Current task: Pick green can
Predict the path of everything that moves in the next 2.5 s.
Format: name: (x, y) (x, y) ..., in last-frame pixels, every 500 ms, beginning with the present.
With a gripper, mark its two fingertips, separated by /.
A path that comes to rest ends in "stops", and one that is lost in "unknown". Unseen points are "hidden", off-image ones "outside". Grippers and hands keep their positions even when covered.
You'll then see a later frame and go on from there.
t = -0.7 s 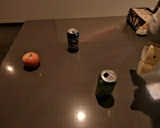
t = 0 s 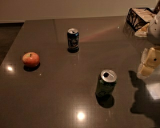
green can: (106, 84) (106, 84) (106, 84) (106, 84) (106, 84) (106, 78)
robot gripper: (135, 34)/(140, 77) (122, 47)/(132, 93) (109, 56)/(120, 104) (99, 63)/(108, 106) (96, 70)/(99, 94) (96, 65)/(99, 84)

